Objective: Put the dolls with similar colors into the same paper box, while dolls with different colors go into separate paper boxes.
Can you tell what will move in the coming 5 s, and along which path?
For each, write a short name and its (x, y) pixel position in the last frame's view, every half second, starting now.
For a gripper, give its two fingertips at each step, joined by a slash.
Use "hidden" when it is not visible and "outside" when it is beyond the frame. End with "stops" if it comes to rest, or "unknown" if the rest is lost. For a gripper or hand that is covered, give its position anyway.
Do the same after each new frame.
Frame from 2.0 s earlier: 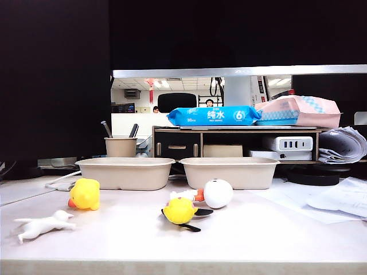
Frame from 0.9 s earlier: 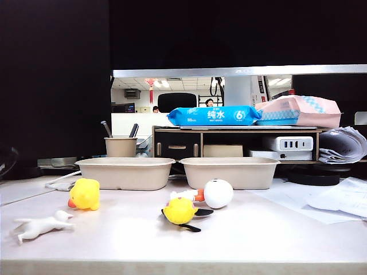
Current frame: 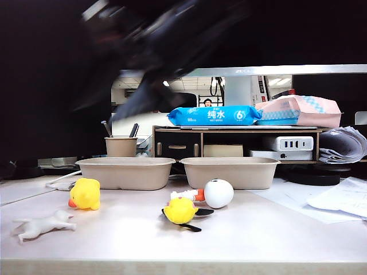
yellow duck doll: (84, 194) (84, 194) (84, 194) (84, 194) (87, 193) (90, 131) (125, 133) (104, 168) (96, 166) stops
robot's left gripper: (36, 179)/(36, 179) (36, 165)/(36, 165) (36, 164)/(36, 164) (36, 164)/(36, 164) (36, 164)/(36, 164) (10, 118)/(10, 118) outside outside (19, 166)/(19, 166) (26, 187)/(26, 187) (26, 186)/(26, 186)
robot's right gripper: (71, 101)/(100, 119) (41, 171)/(95, 179) (35, 180)/(92, 184) (39, 206)/(96, 205) (57, 205)/(77, 204) (62, 133)/(80, 136) (109, 124)/(125, 127) (93, 115)/(123, 125) (145, 155)/(178, 158) (182, 191)/(210, 183) (184, 217)/(208, 207)

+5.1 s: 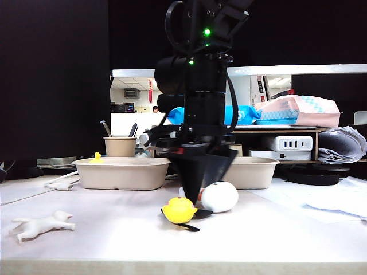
white round-headed doll with orange scarf: (212, 197) (207, 183) (208, 158) (214, 144) (212, 159) hidden hidden hidden hidden hidden hidden
yellow doll with black ears: (183, 213) (183, 213) (183, 213) (183, 213) (183, 213) (183, 213) (183, 213) (183, 213) (185, 213) (192, 213) (165, 181)
robot's left gripper: (26, 186)/(26, 186) (27, 174)/(27, 174) (24, 128)/(24, 128) (18, 100)/(18, 100) (29, 150)/(29, 150) (45, 210)/(45, 210) (45, 210)/(45, 210) (45, 210)/(45, 210) (45, 210)/(45, 210) (45, 210)/(45, 210) (39, 173)/(39, 173)
robot's right gripper: (186, 215)/(205, 207) (188, 211)/(201, 204) (187, 154)/(199, 150) (194, 137)/(206, 133) (191, 133)/(209, 131) (149, 167)/(187, 163) (137, 199)/(184, 183) (142, 239)/(191, 213) (156, 249)/(196, 223) (166, 246)/(191, 228) (141, 207)/(167, 195)

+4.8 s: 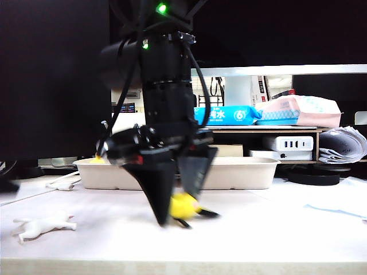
yellow doll with black ears: (186, 208) (134, 140) (127, 140) (127, 153) (128, 165) stops
robot's left gripper: (46, 201)/(46, 201) (17, 132)/(17, 132) outside outside outside (8, 157)/(8, 157) (5, 156)/(5, 156) (2, 142)/(2, 142) outside outside outside
robot's right gripper: (161, 239)/(186, 222) (111, 150)/(136, 146) (102, 136)/(124, 136) (102, 141)/(130, 142) (58, 159)/(94, 167) outside/(33, 186) outside/(39, 201) outside/(44, 218) outside/(46, 226) outside/(48, 225) outside/(44, 231)

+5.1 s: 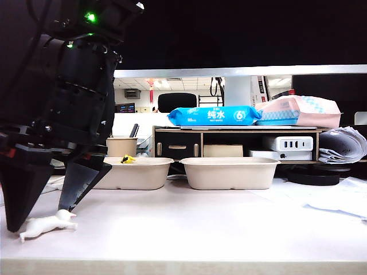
white cat doll: (47, 225) (59, 220) (83, 212) (113, 198) (162, 172) (203, 151) (231, 144) hidden hidden hidden hidden
robot's left gripper: outside outside outside outside (19, 174)/(19, 174) (29, 198)/(29, 198) (29, 198)/(29, 198) (2, 165)/(2, 165) outside stops
robot's right gripper: outside/(44, 231) (12, 244)/(39, 235) (47, 236)/(59, 232) (73, 221)/(76, 221) (134, 169)/(136, 169) (185, 150)/(186, 150) (212, 146)/(217, 145) (210, 119)/(210, 119) outside outside outside

